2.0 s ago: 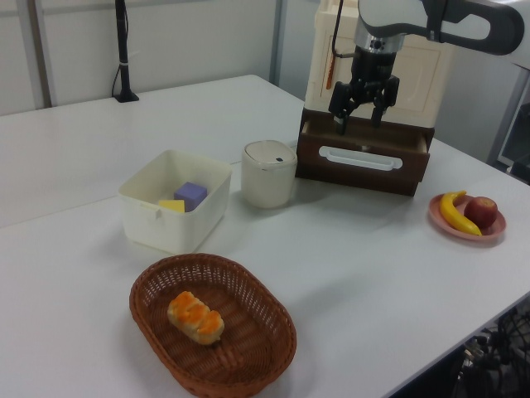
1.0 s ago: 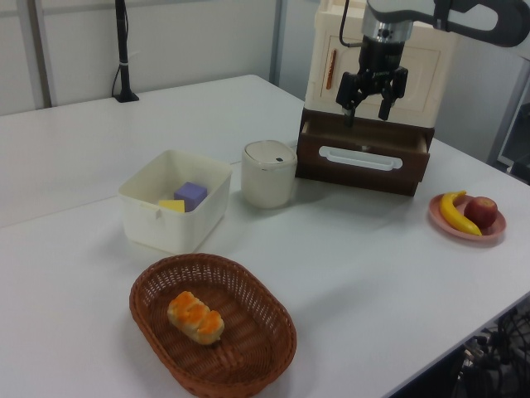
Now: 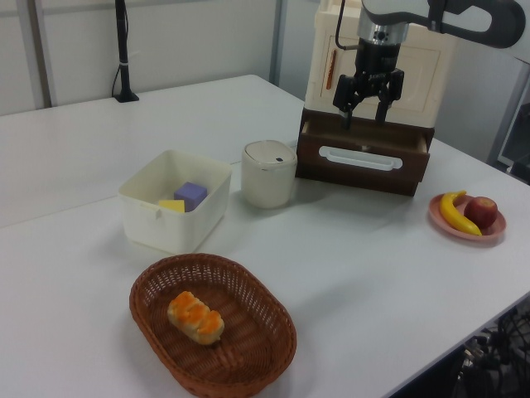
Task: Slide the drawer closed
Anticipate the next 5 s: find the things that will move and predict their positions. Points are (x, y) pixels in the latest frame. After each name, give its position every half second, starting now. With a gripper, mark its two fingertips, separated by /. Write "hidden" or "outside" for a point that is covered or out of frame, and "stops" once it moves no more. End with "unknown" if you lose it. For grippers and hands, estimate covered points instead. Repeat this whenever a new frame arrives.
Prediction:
gripper: (379, 121)/(346, 128) (377, 124)/(344, 131) (375, 126)/(344, 133) (361, 135)/(357, 136) (355, 141)/(355, 141) (351, 165)/(350, 165) (350, 177)/(350, 177) (355, 171)/(355, 170) (355, 168)/(355, 168) (357, 168)/(356, 168) (358, 163)/(358, 163)

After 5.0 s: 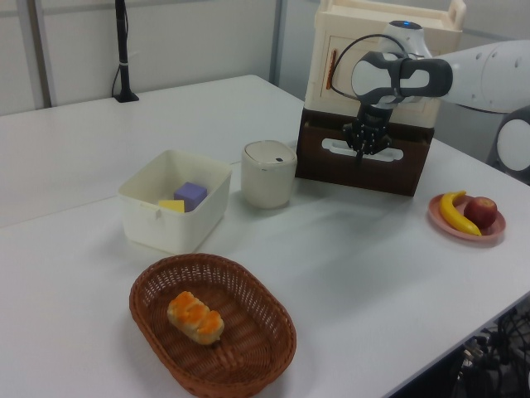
gripper: (358, 163)/(358, 163) (359, 155)/(359, 155) (359, 147)/(359, 147) (359, 144)/(359, 144) (359, 145)/(359, 145) (304, 165)/(303, 165) (293, 130)/(291, 130) (335, 127)/(310, 137) (367, 117)/(337, 122) (375, 115)/(345, 119) (374, 118)/(344, 122)

